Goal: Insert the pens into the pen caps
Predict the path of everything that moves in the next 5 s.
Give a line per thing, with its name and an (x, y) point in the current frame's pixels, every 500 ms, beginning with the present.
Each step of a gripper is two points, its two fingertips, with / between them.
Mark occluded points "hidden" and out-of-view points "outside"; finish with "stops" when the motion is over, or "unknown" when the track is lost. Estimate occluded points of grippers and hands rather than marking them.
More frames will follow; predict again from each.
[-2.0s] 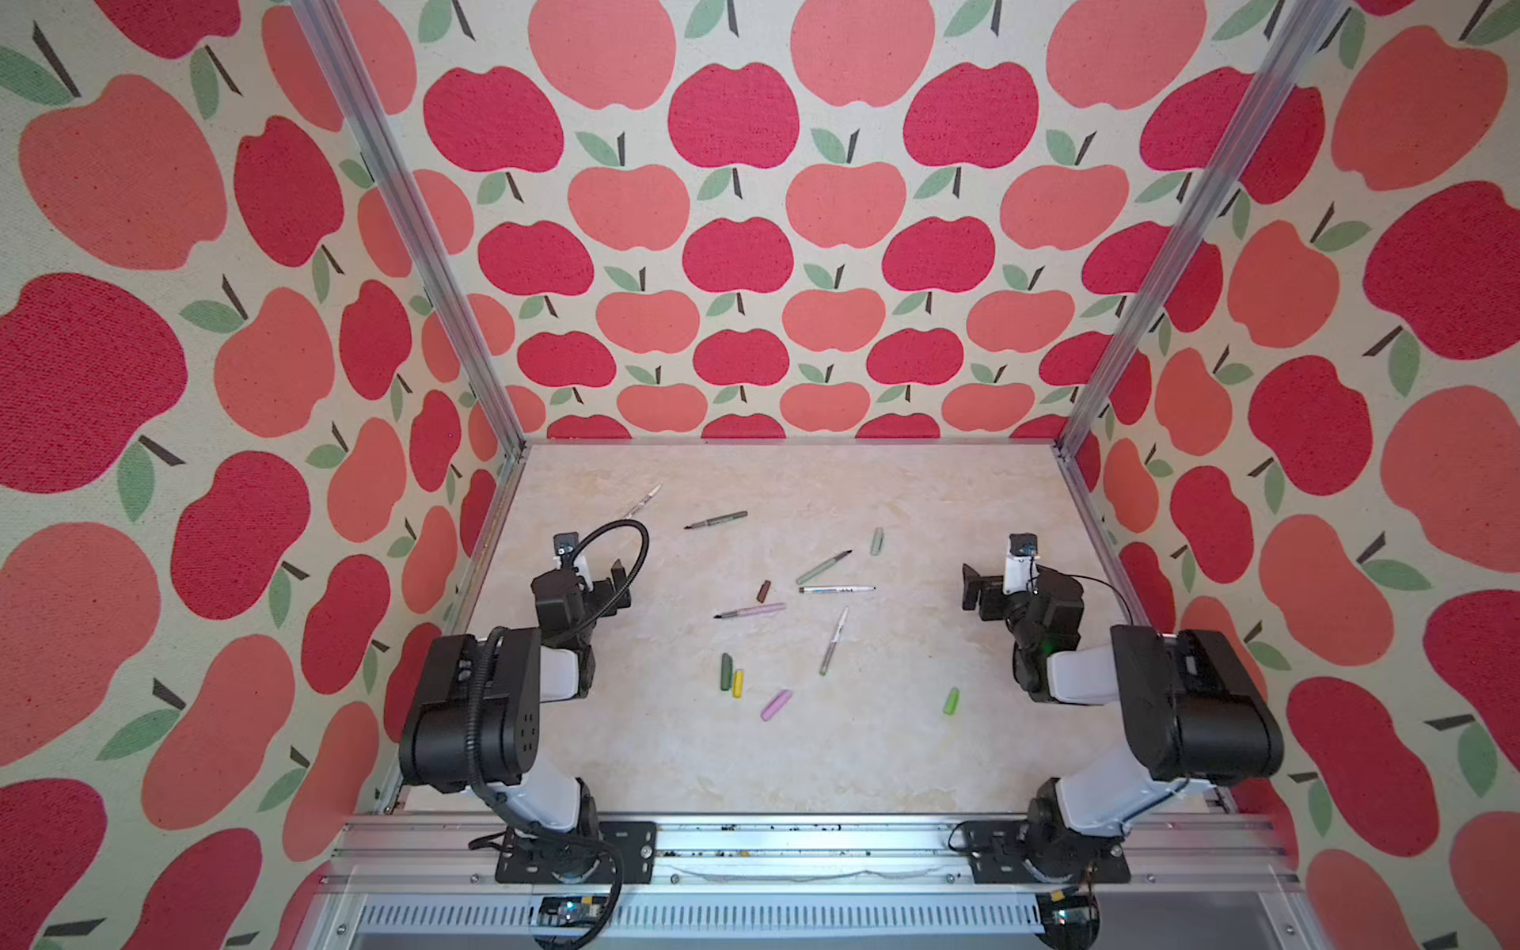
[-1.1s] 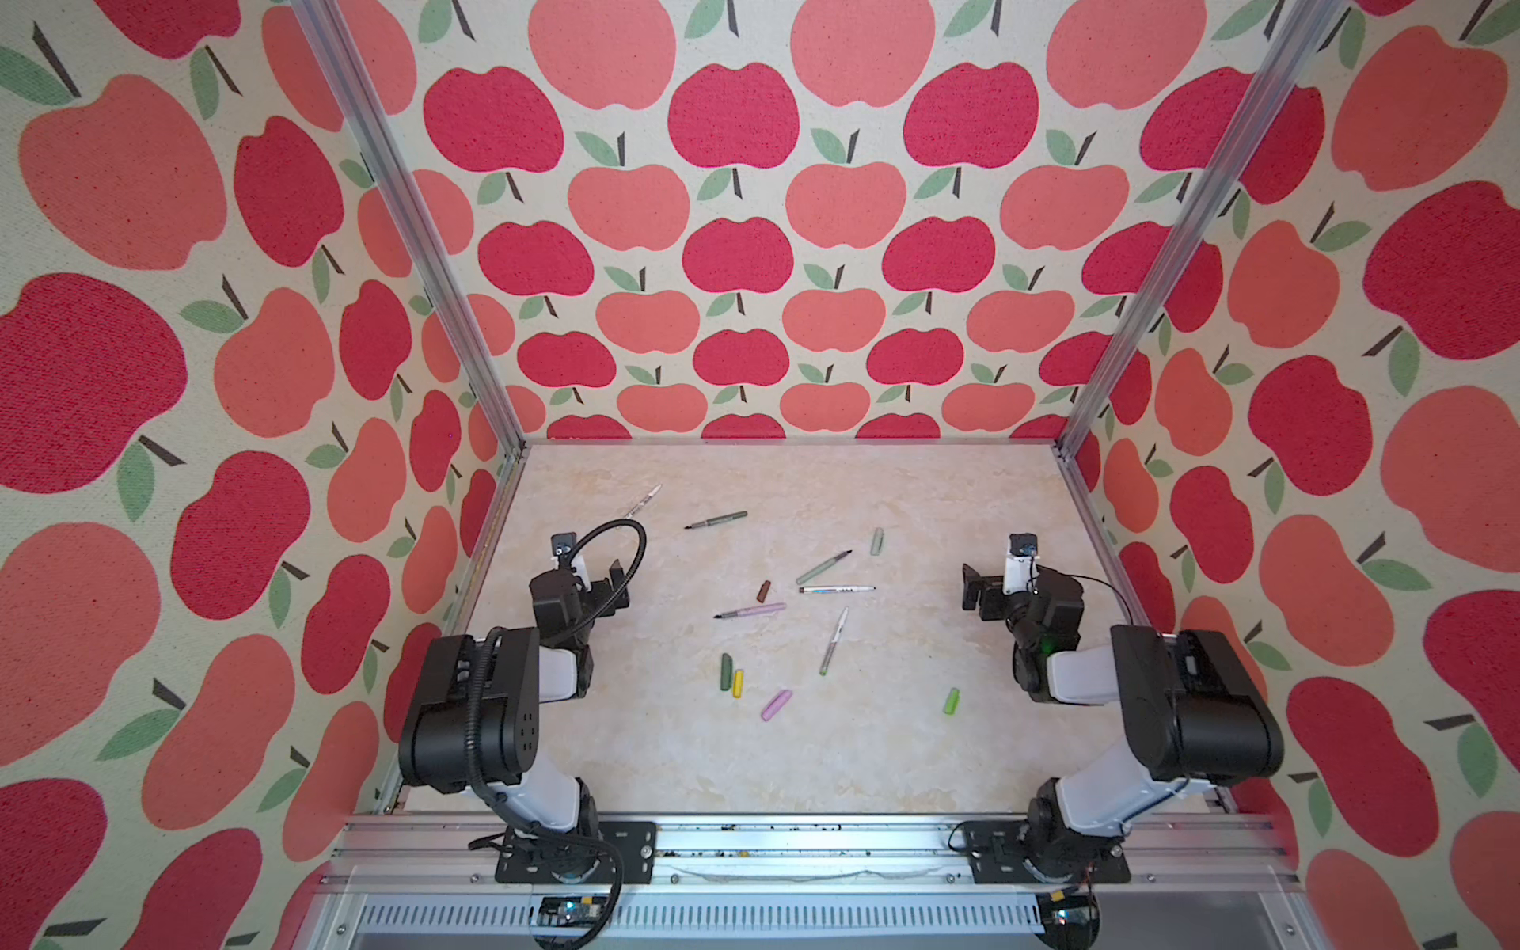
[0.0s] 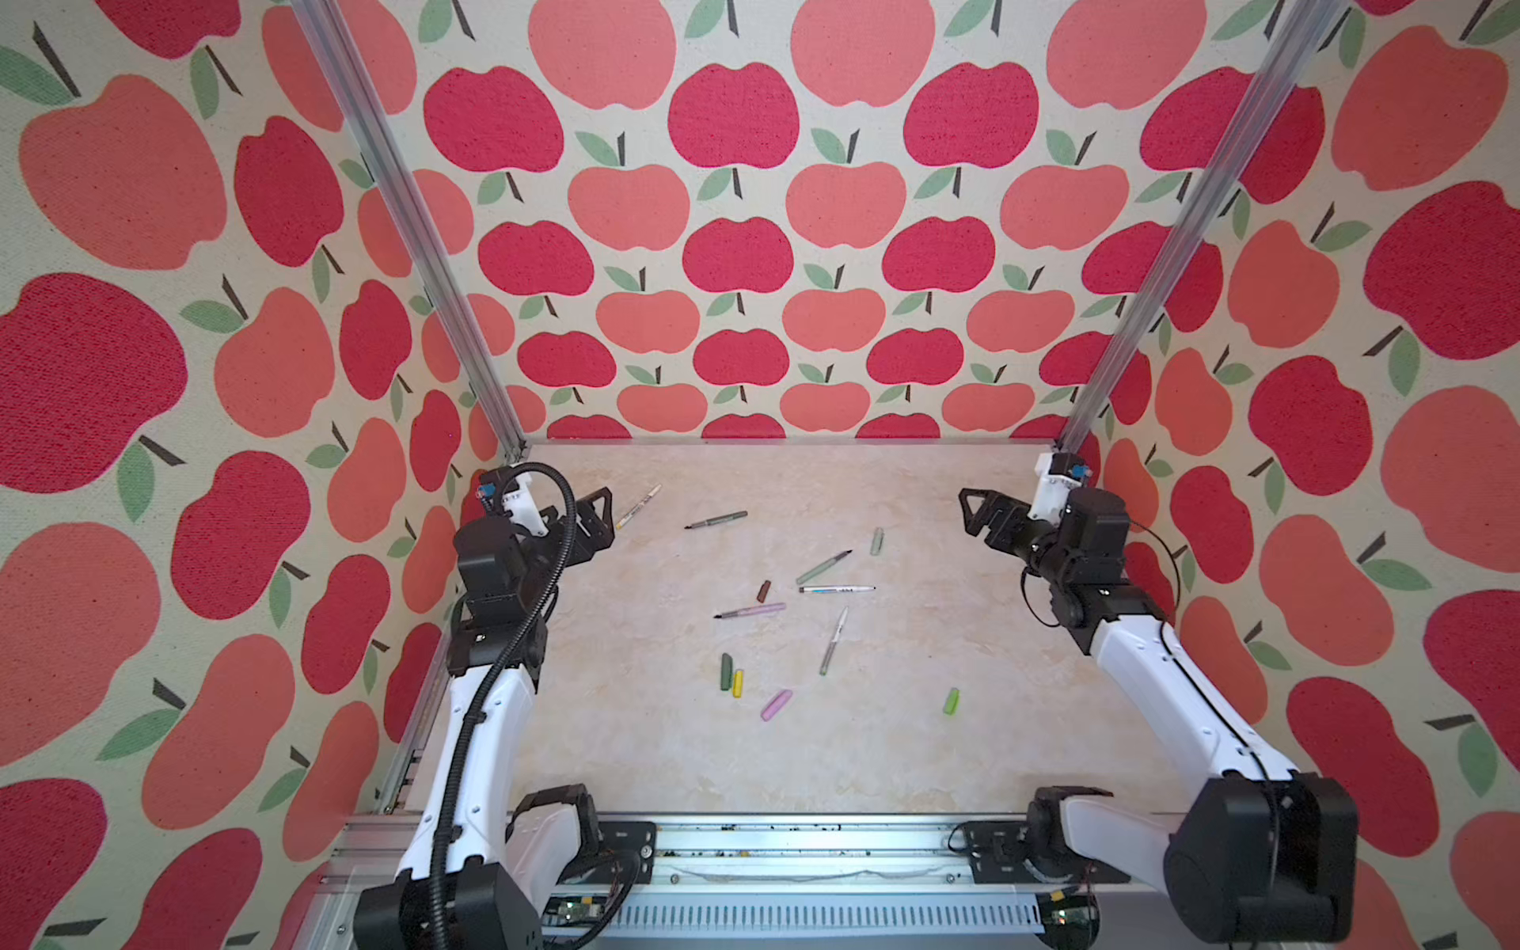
white pen with green tip: (834, 641) (834, 641) (834, 641) (834, 641) (836, 641) (837, 634) (824, 582) (813, 544) (805, 536) stops
left gripper: (587, 499)/(608, 492) (701, 556)/(722, 551) (722, 598)/(746, 591) (717, 603)/(739, 596) (717, 600)/(739, 593) (721, 595)/(743, 588) (751, 584)/(764, 574) (786, 563)/(793, 551) (803, 562)/(810, 550) stops
right gripper: (962, 494)/(974, 499) (867, 553)/(879, 537) (834, 620)/(853, 610) (826, 639)/(849, 639) (827, 640)/(843, 639) (830, 635)/(841, 632) (819, 576)/(826, 569) (808, 540)/(810, 532) (800, 532)/(802, 524) stops

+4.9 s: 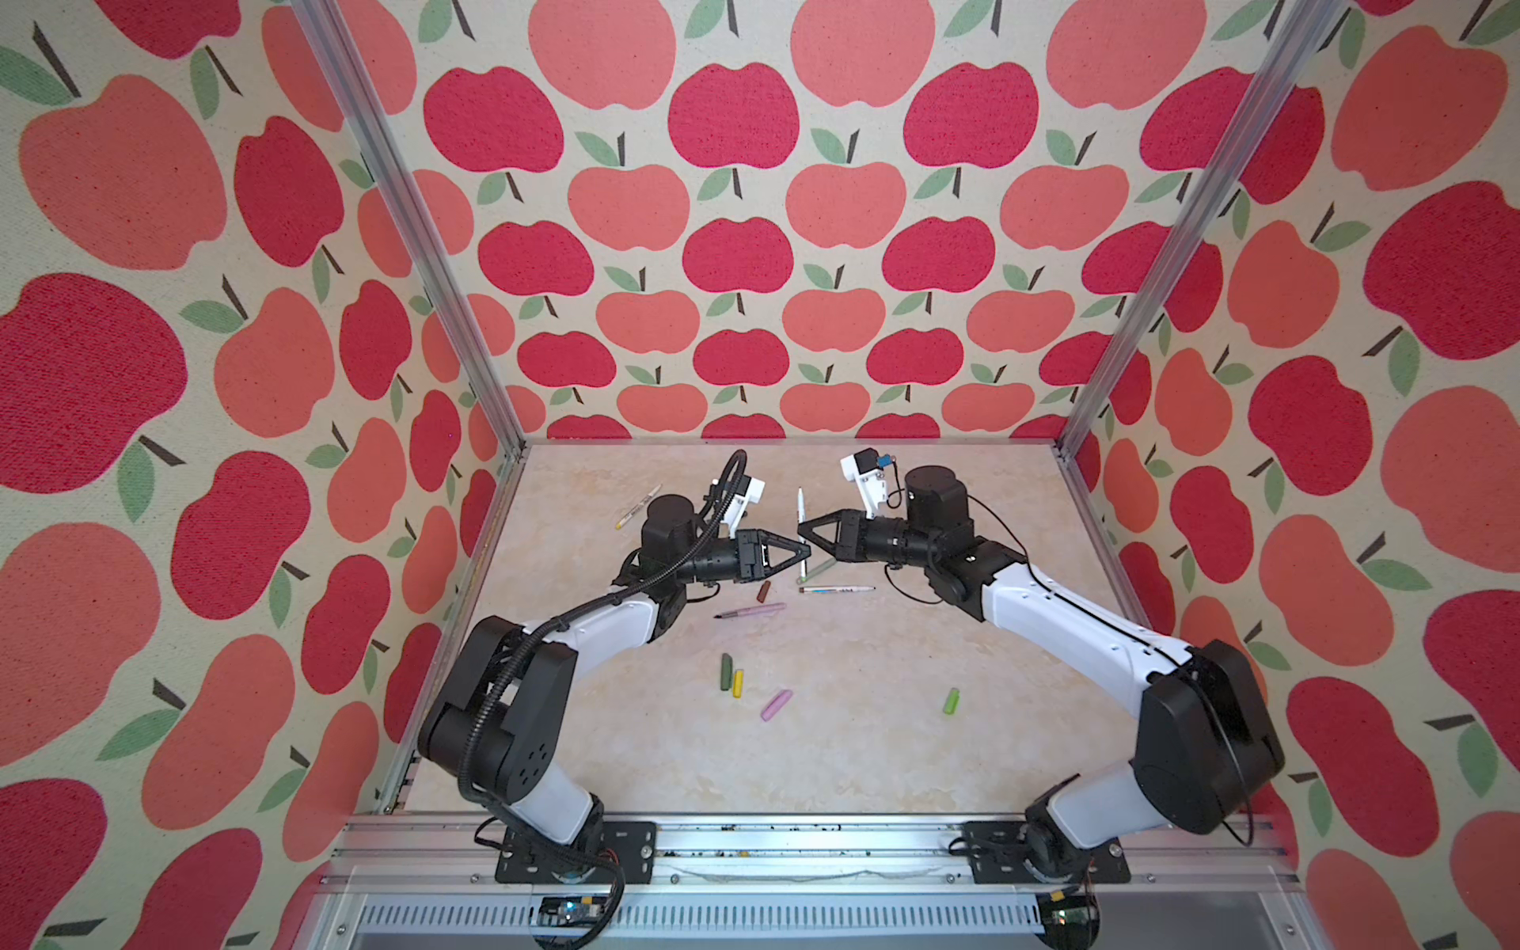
white pen with green tip: (803, 534) (803, 537) (798, 546) (789, 572) (807, 598) (807, 601) (807, 603) (810, 606) stops
bright green pen cap: (950, 701) (950, 701) (950, 701) (950, 701) (950, 701) (945, 697) (921, 679) (924, 655) stops
left gripper: (805, 558)/(812, 546) (807, 556)/(812, 549) (803, 563)/(807, 558) (789, 594)/(796, 587) (800, 625)/(810, 617) (803, 627)/(812, 620) (803, 629)/(812, 622) stops
right gripper: (798, 530)/(800, 522) (798, 532)/(803, 522) (807, 532)/(812, 520) (888, 594)/(900, 577) (926, 689)/(955, 682) (916, 705)/(959, 714) (891, 679)/(933, 696) (867, 636)/(910, 648) (895, 641)/(926, 639) (906, 648)/(934, 645) (911, 652)/(938, 650)

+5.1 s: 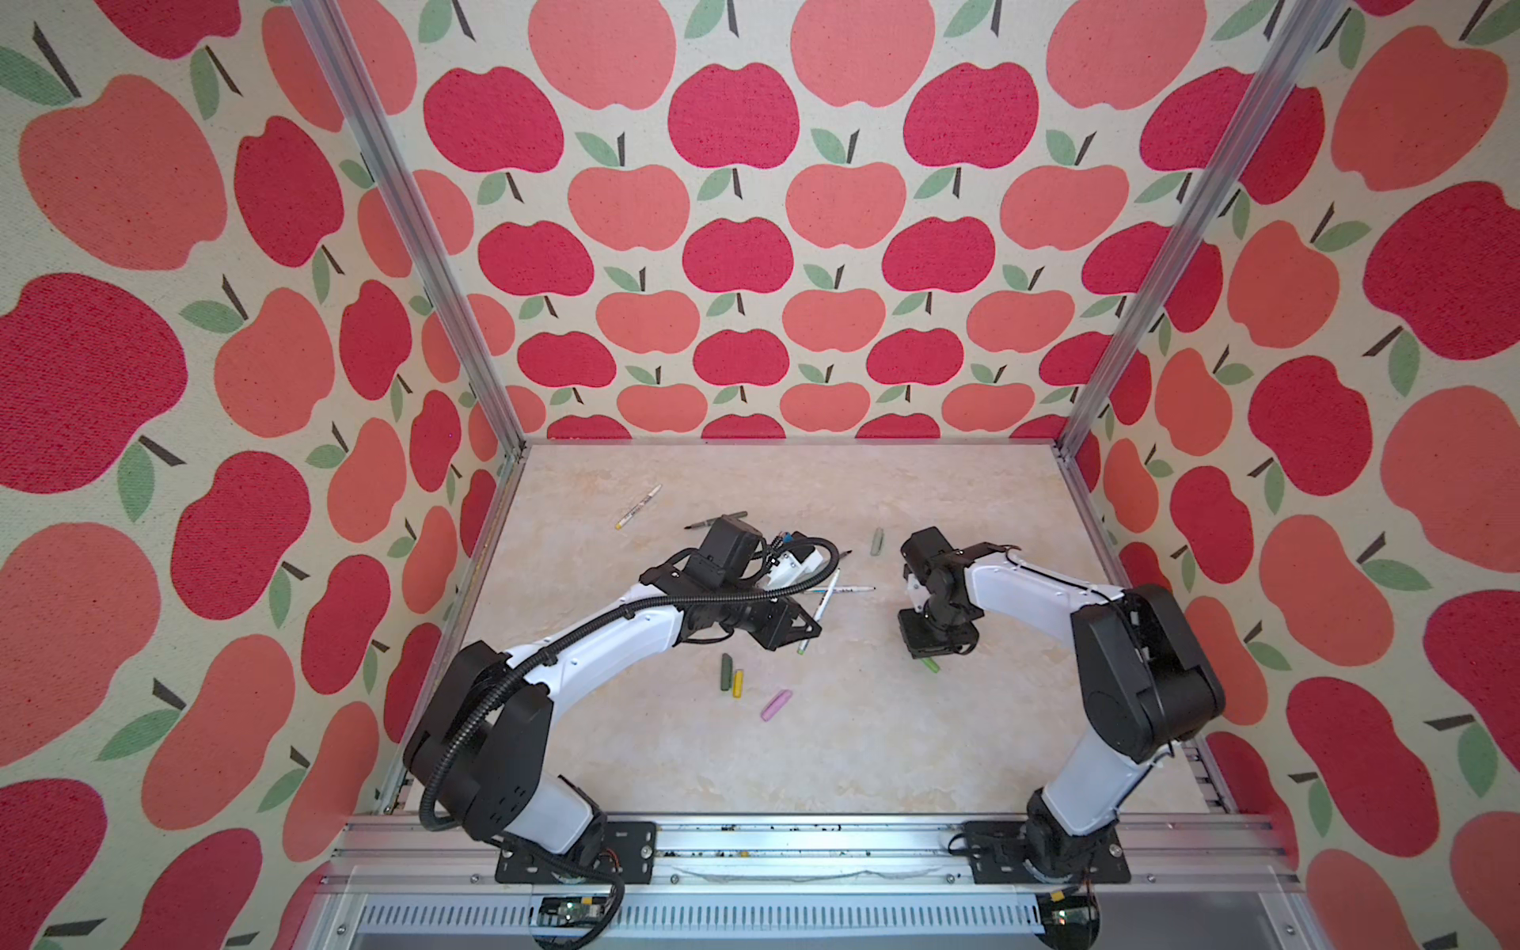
bright green pen cap: (929, 660) (928, 661) (926, 663) (926, 663) hidden (881, 525) (857, 522) (846, 530) (843, 534) (841, 541) (839, 547)
right gripper: (912, 653)/(938, 651) (911, 657)/(935, 654) (917, 663)/(931, 660) (917, 663)/(931, 660) (895, 596)/(905, 591) (869, 525)/(876, 518) (846, 520)/(853, 513) (834, 527)/(841, 520) (834, 530)/(841, 522) stops

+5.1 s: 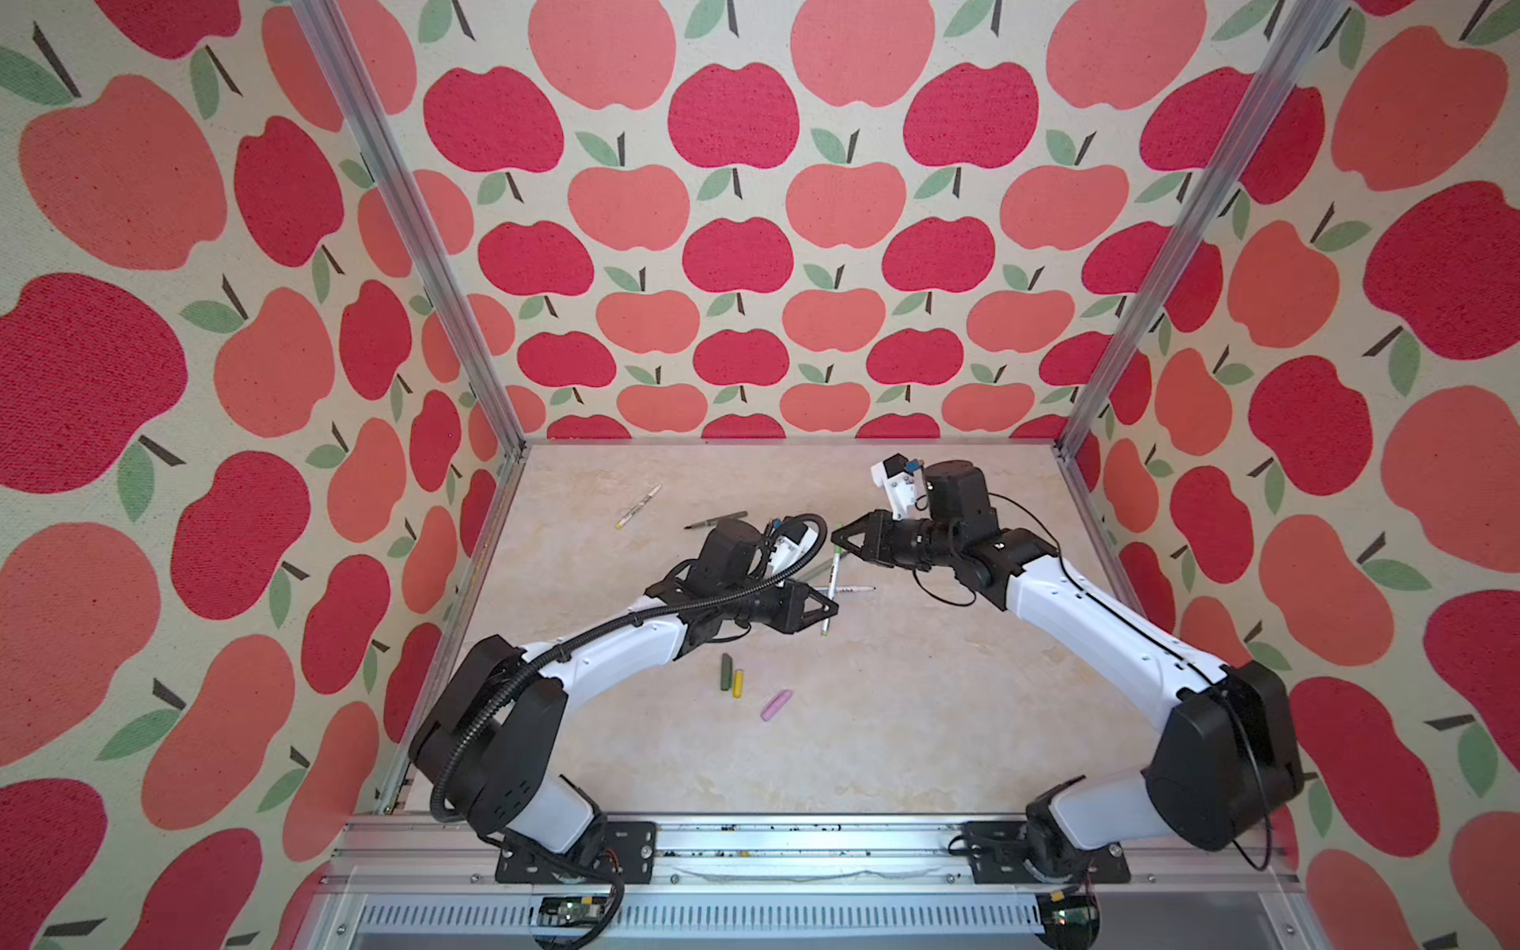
white pen with green tip: (831, 591) (828, 586) (817, 577) (807, 575) (806, 590) (808, 592) (810, 593) (807, 586) (805, 574) (805, 560) (803, 550)
bright green pen cap: (838, 549) (835, 549) (825, 541) (816, 539) (818, 557) (820, 561) (822, 560) (820, 550) (819, 536) (819, 523) (817, 514)
left gripper: (831, 613)/(838, 608) (828, 608)/(835, 603) (817, 599)/(825, 593) (805, 598)/(813, 590) (801, 611)/(810, 604) (802, 612)/(812, 605) (804, 612)/(813, 604) (801, 605)/(810, 598) (799, 593)/(808, 586) (800, 579)/(809, 572) (798, 569)/(807, 562)
right gripper: (831, 541)/(838, 532) (828, 543)/(835, 534) (819, 551)/(827, 539) (816, 551)/(825, 537) (822, 541)/(829, 525) (822, 546)/(831, 531) (821, 547)/(830, 534) (817, 538)/(826, 527) (815, 524)/(824, 515) (815, 512)/(824, 504) (815, 509)/(824, 499)

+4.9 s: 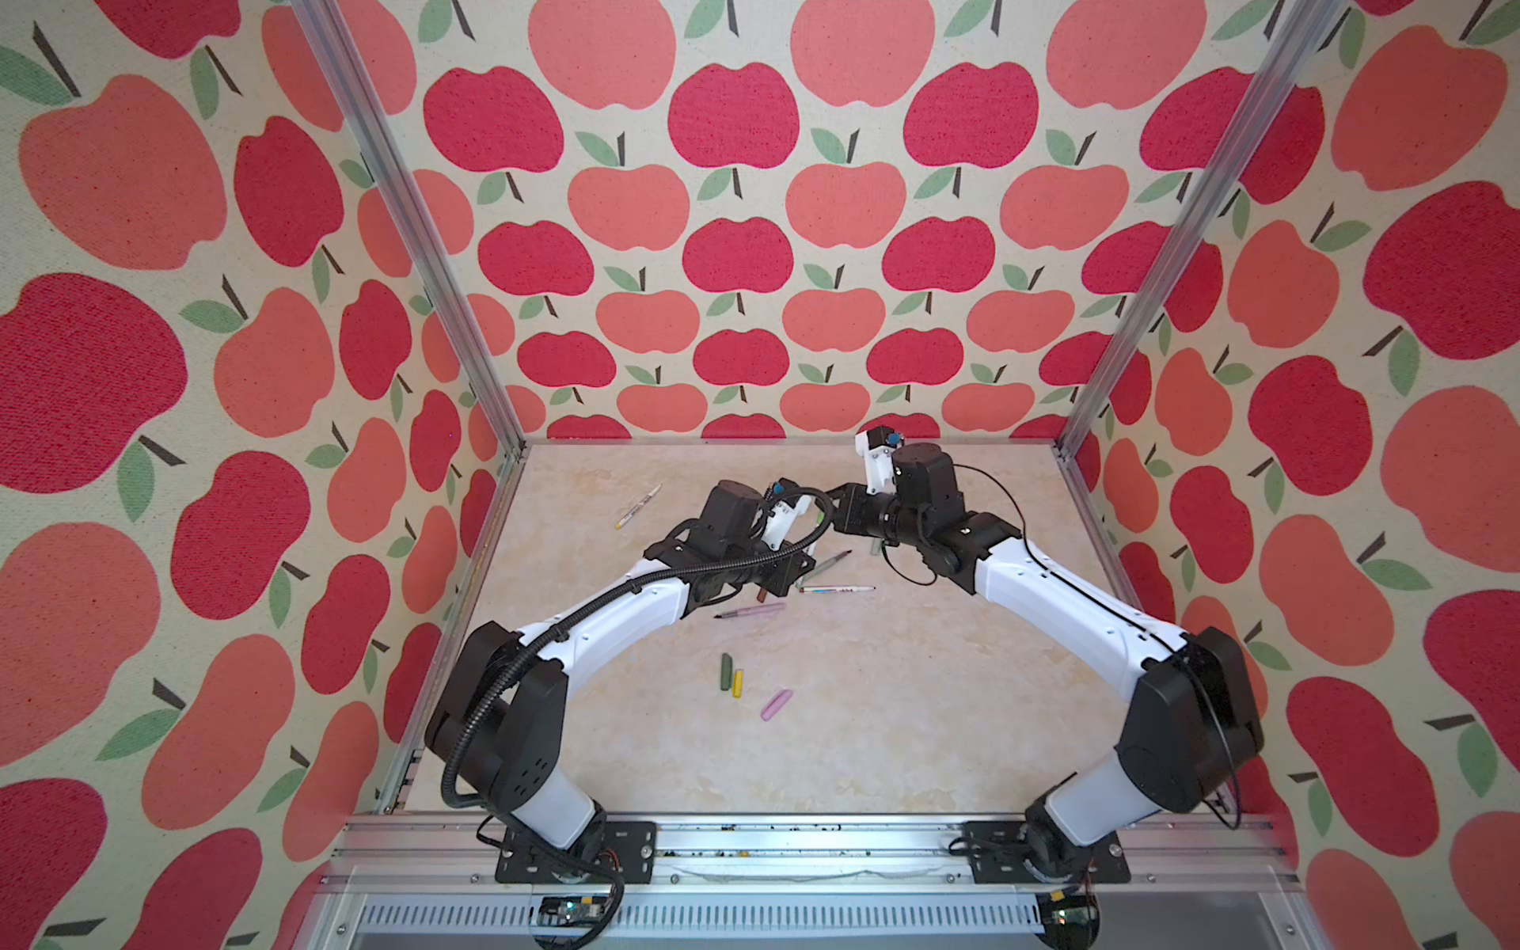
white pen with green tip: (803, 551) (803, 546) (793, 534) (734, 549) (672, 594) (668, 618) (653, 630) stops
bright green pen cap: (817, 515) (817, 511) (805, 499) (743, 513) hidden (677, 579) hidden hidden hidden hidden (651, 601)
left gripper: (798, 570)/(807, 563) (798, 565)/(807, 558) (789, 553)/(798, 546) (727, 575)/(736, 572) (667, 617)/(677, 617) (664, 635)/(673, 635) (649, 643)/(658, 643) (641, 646)/(655, 646) (637, 646)/(658, 646) (638, 606)/(664, 606) (641, 519)/(667, 519)
right gripper: (815, 508)/(824, 499) (815, 511)/(824, 499) (829, 487)/(838, 475) (857, 492)/(872, 482) (843, 532)/(855, 520) stops

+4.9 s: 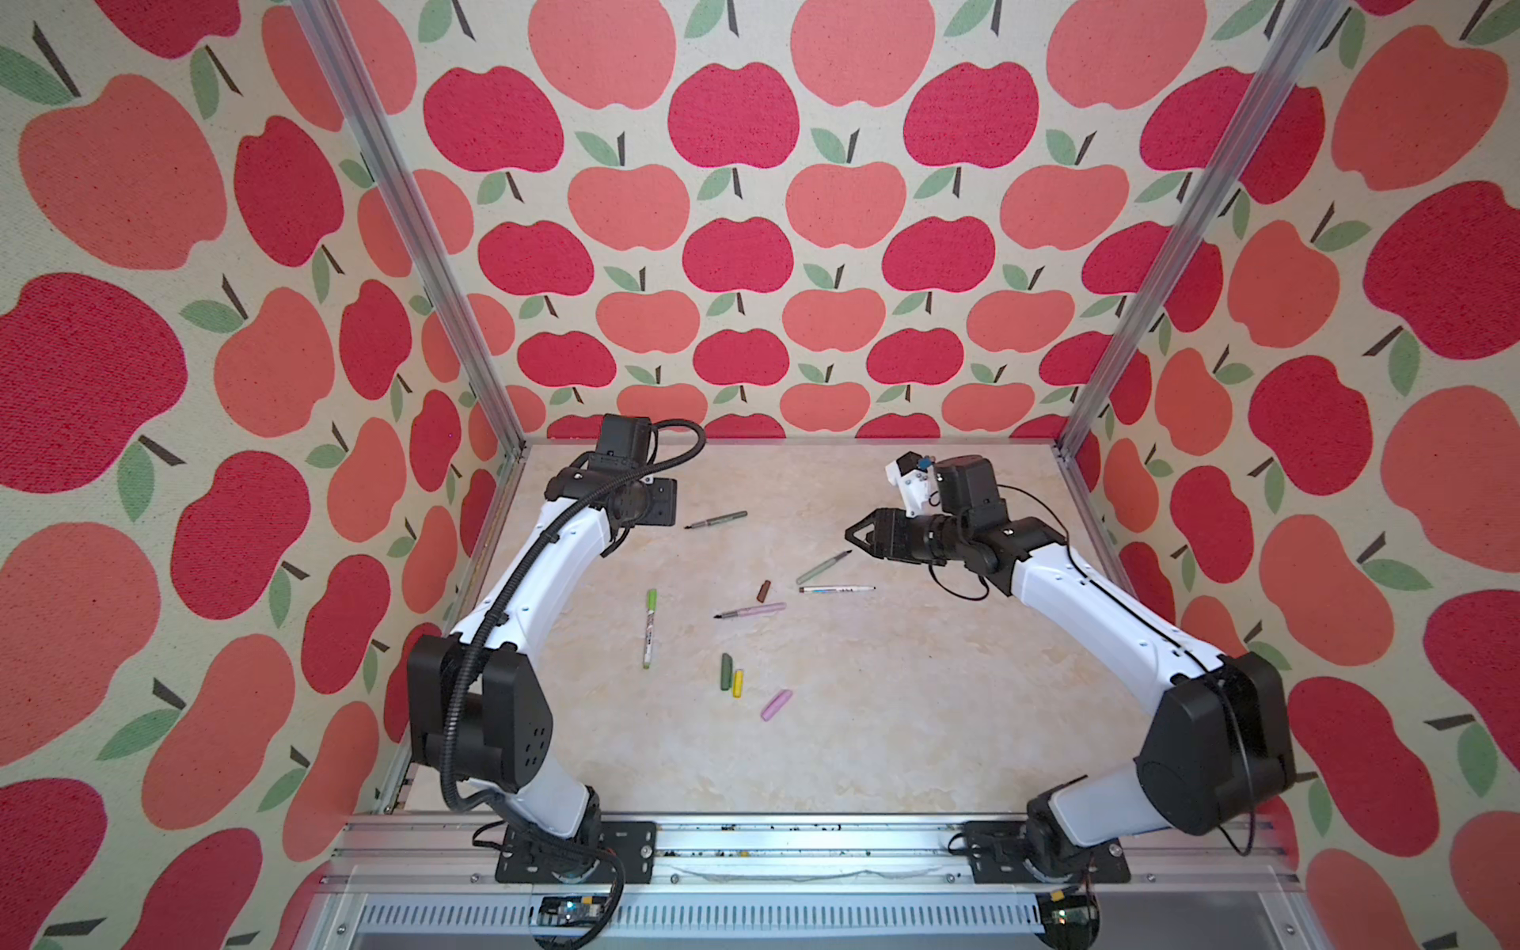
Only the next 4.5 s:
white pen with yellow tip: hidden hidden (639, 506) (639, 506) (639, 506) (639, 506) (639, 506) (644, 500) (671, 495) (721, 515)
left gripper: (644, 520)/(670, 520) (633, 513)/(656, 516) (622, 506)/(642, 512) (627, 508)/(646, 515) (627, 507)/(646, 514) (630, 511)/(643, 517) (631, 511)/(642, 516) (636, 506)/(646, 509) (665, 507)/(674, 503) (716, 529)/(723, 522)
right gripper: (846, 537)/(857, 525) (841, 543)/(852, 530) (836, 549)/(848, 535) (833, 551)/(845, 537) (831, 553)/(843, 539) (829, 553)/(841, 539) (829, 553)/(841, 539) (831, 551)/(843, 537) (828, 543)/(840, 530) (801, 536)/(813, 524)

